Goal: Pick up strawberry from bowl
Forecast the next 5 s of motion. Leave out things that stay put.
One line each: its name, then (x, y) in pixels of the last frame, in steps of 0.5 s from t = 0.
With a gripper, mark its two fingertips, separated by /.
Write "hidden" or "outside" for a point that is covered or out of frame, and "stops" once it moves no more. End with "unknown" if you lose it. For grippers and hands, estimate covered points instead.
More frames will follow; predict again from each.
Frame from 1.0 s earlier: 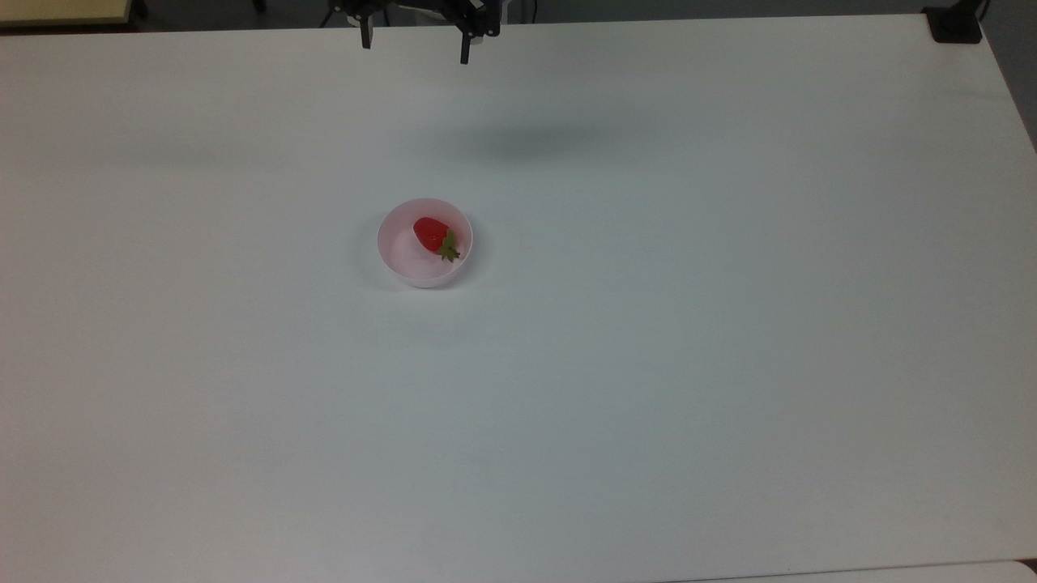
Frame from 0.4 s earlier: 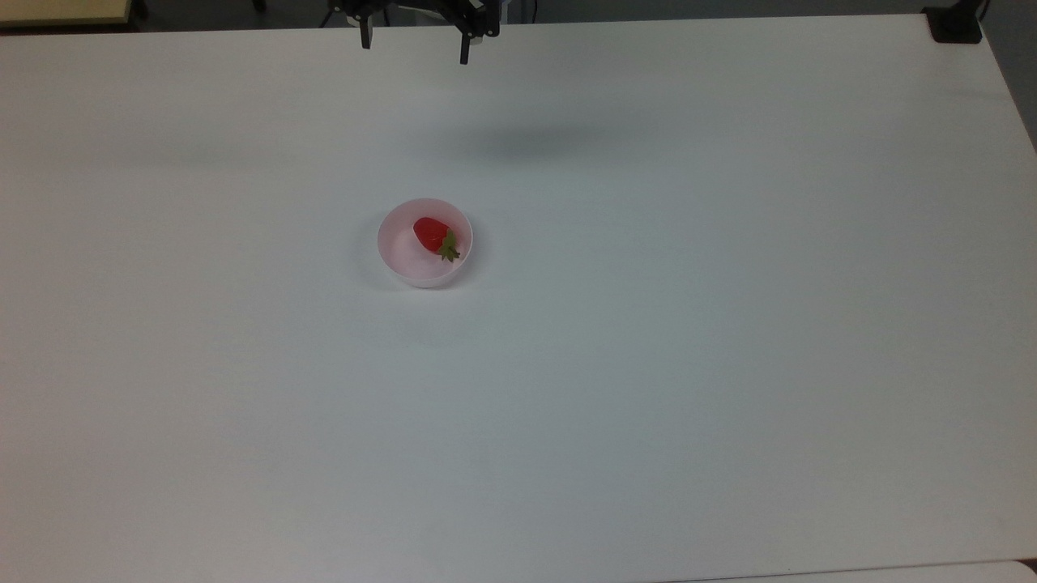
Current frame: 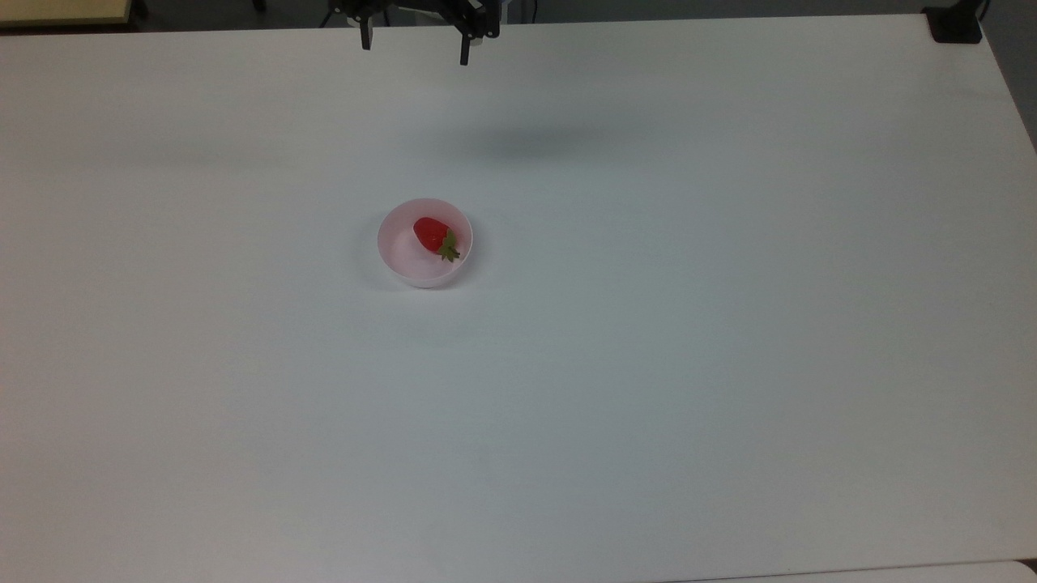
gripper: (372, 45)/(459, 59) (366, 59)/(453, 69) (353, 72)/(439, 81) (349, 85)/(434, 95) (341, 92)/(427, 102) (343, 102)/(427, 111) (348, 123)/(431, 132) (369, 165)/(445, 172) (415, 218)/(467, 216) (392, 238)/(440, 219) (392, 242)/(437, 214)

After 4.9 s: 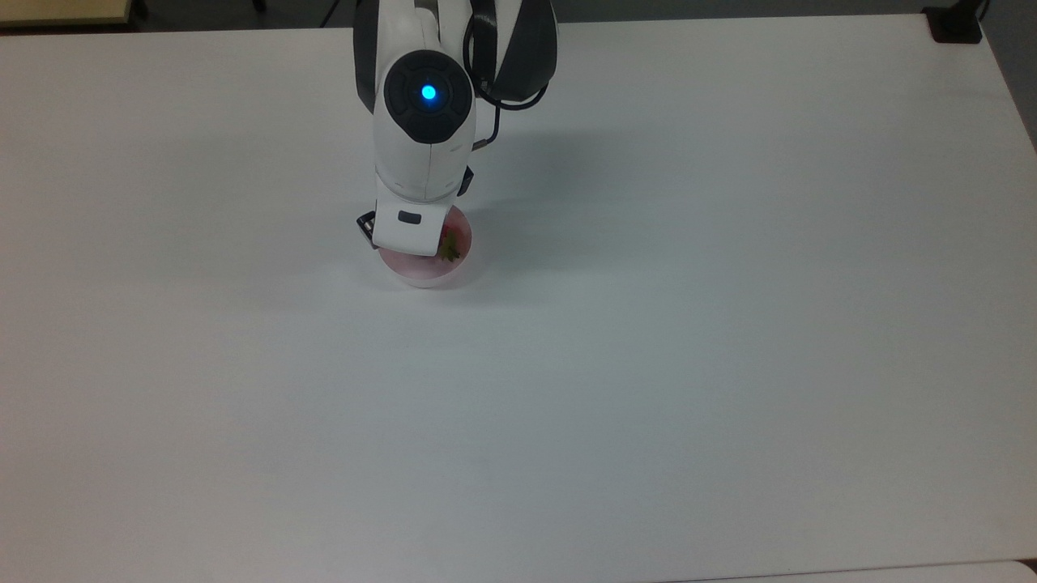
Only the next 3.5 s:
red strawberry: (436, 238) (436, 238) hidden hidden (363, 220) (276, 252) (261, 273) (261, 283)
gripper: (390, 242)/(436, 214) (399, 253)/(443, 225) (408, 256)/(440, 238) (406, 255)/(434, 240) (357, 222)/(391, 211) (253, 253)/(288, 251) (227, 259)/(273, 265) (234, 203)/(314, 212)

